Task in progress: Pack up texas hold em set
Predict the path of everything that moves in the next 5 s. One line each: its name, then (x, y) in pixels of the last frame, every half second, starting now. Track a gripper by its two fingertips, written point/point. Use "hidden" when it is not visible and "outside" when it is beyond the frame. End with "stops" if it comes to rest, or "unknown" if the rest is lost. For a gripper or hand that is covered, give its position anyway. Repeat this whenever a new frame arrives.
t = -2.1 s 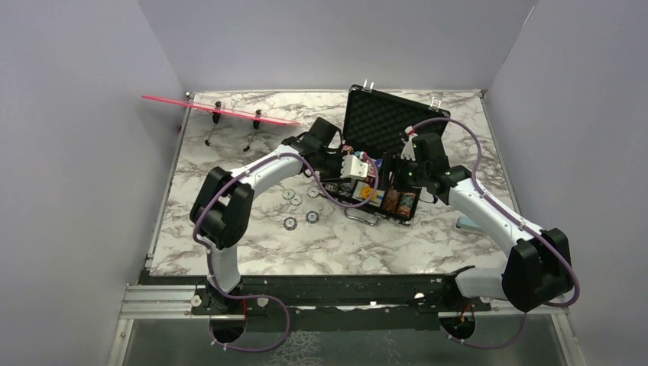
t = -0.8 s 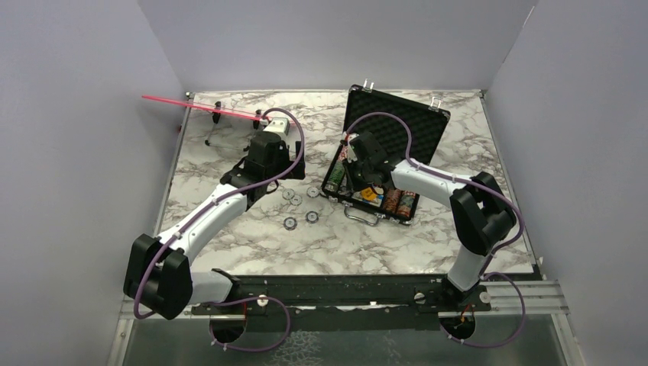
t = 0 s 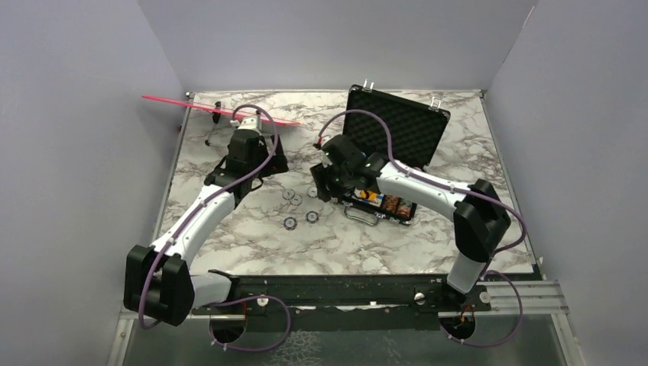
robot's left gripper: (257, 164)/(285, 159) (246, 184)/(271, 172) (254, 186)/(277, 175) (288, 178)/(305, 177) (325, 179)/(337, 182) (334, 174)/(334, 174) (339, 178)/(339, 178) (349, 179)/(349, 179) (344, 191)/(344, 191) (346, 186)/(346, 188) (346, 185)/(345, 191)
robot's right gripper: (319, 197)/(334, 189) (308, 225)/(323, 213) (309, 219)/(317, 213) (325, 178)/(334, 178) (331, 176)/(338, 181) (330, 171)/(336, 178) (365, 152)/(376, 165) (374, 164)/(386, 177) stops

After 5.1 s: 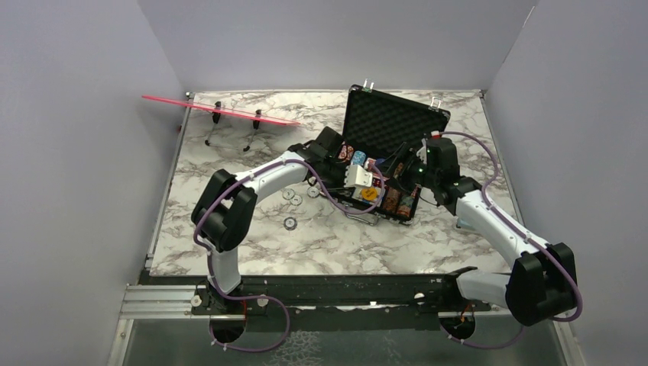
robot's left gripper: (345, 185)/(344, 191) (337, 166)/(339, 178) (302, 164)/(316, 174) (294, 181)/(310, 186) (269, 185)/(297, 184) (248, 181)/(275, 173) (229, 189)/(254, 175) (221, 195)/(246, 178) (223, 195)/(247, 179) (250, 182)/(271, 173) (300, 182)/(316, 185)
robot's right gripper: (373, 169)/(385, 181) (361, 184)/(371, 186) (345, 196)/(351, 195) (347, 188)/(351, 188) (346, 185)/(354, 184) (301, 217)/(316, 208) (288, 229)/(303, 217) (287, 227)/(298, 218) (289, 225)/(297, 219) (307, 195)/(317, 192) (327, 175)/(335, 178)

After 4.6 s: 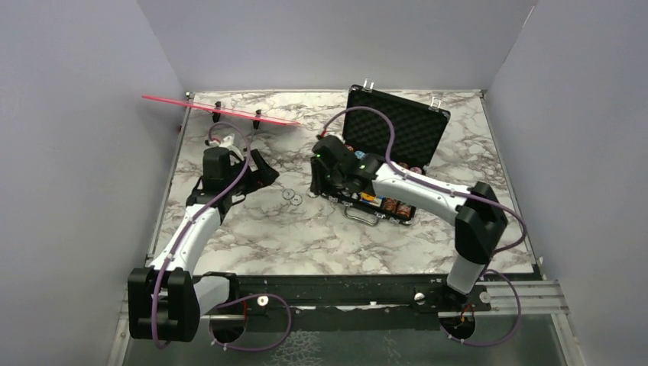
blue and white poker chip: hidden hidden hidden hidden (330, 159) (340, 171) (340, 175) hidden hidden hidden hidden
robot's left gripper: (258, 180)/(278, 173) (302, 182)/(319, 185) (314, 174)/(328, 178) (323, 170)/(325, 170) (324, 165)/(324, 165) (337, 173)/(337, 173) (339, 175)/(339, 175) (328, 163)/(338, 175) (280, 149)/(302, 154) stops
robot's right gripper: (313, 189)/(323, 187) (326, 173)/(334, 176) (323, 169)/(329, 174) (321, 169)/(327, 174) (348, 153)/(357, 158) (352, 173)/(352, 166) (345, 177)/(344, 174) (343, 174)/(343, 174) (339, 189)/(339, 189) (348, 192)/(348, 192) (348, 190)/(348, 190)

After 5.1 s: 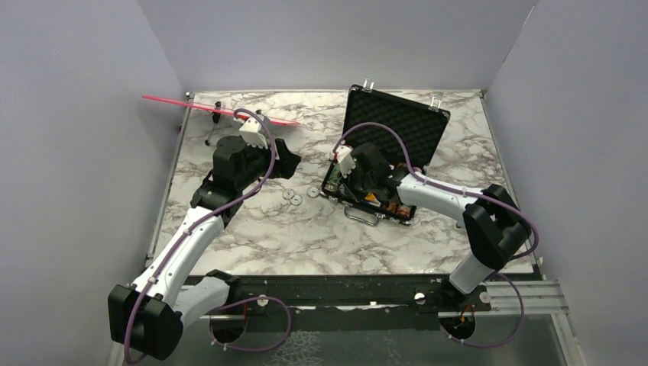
robot's left gripper: (277, 153)/(300, 157) (276, 153)/(299, 157) (252, 153)/(276, 149) (217, 148)/(243, 136) (220, 149)/(246, 137) stops
robot's right gripper: (348, 191)/(348, 191) (346, 191)/(355, 181) (313, 193)/(328, 179) (290, 206)/(305, 191) (284, 196)/(291, 187) (290, 200)/(293, 196) (288, 208)/(300, 194) (287, 209)/(301, 191) (292, 208)/(301, 196) (293, 208)/(302, 196) (304, 213)/(310, 207)

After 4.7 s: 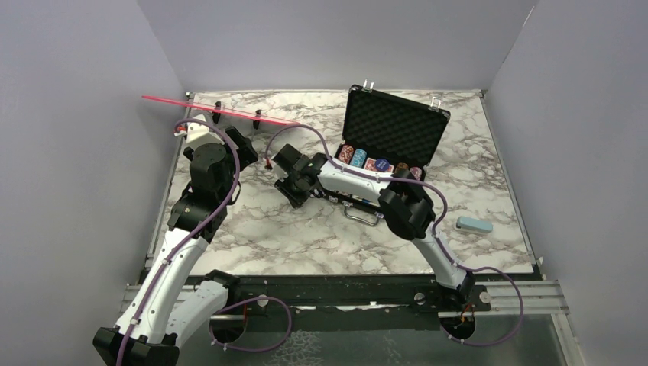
robot's left gripper: (221, 150)/(247, 139) (224, 152)/(249, 141) (248, 180)/(271, 171) (282, 184)/(298, 182) (300, 182)/(311, 182) (307, 176)/(311, 176) (306, 171)/(306, 171) (329, 185)/(329, 185) (329, 185)/(329, 186) (324, 190)/(324, 190) (329, 188)/(329, 188)
robot's right gripper: (295, 205)/(300, 199) (316, 223)/(322, 217) (317, 218)/(325, 213) (309, 183)/(318, 183) (309, 169)/(318, 172) (304, 172)/(312, 176) (311, 164)/(326, 171) (346, 172)/(360, 179) (363, 189)/(377, 196) stops

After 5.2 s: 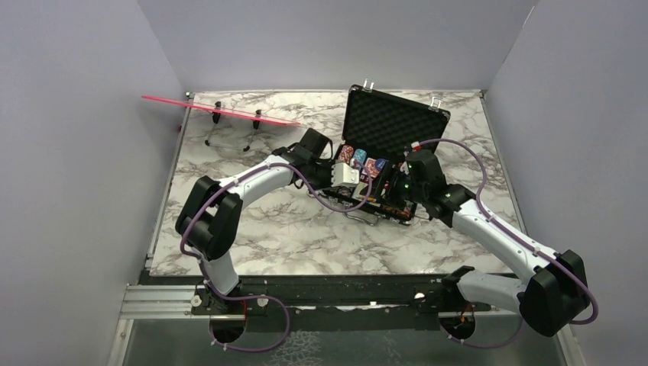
robot's left gripper: (330, 187)/(330, 187) (330, 177)/(330, 177) (332, 173)/(332, 173) (329, 182)/(329, 182) (329, 186)/(329, 186) (330, 178)/(330, 185) (317, 155)/(321, 165) (280, 140)/(293, 145) (275, 154)/(289, 156) (268, 169)/(296, 167) (287, 186)/(304, 185)
robot's right gripper: (363, 192)/(376, 199) (363, 192)/(376, 199) (363, 192)/(376, 199) (363, 192)/(376, 199) (363, 192)/(376, 199) (363, 192)/(376, 199) (353, 195)/(365, 197) (325, 183)/(330, 180) (327, 182)/(331, 181) (334, 181)/(335, 181) (334, 184)/(335, 184)

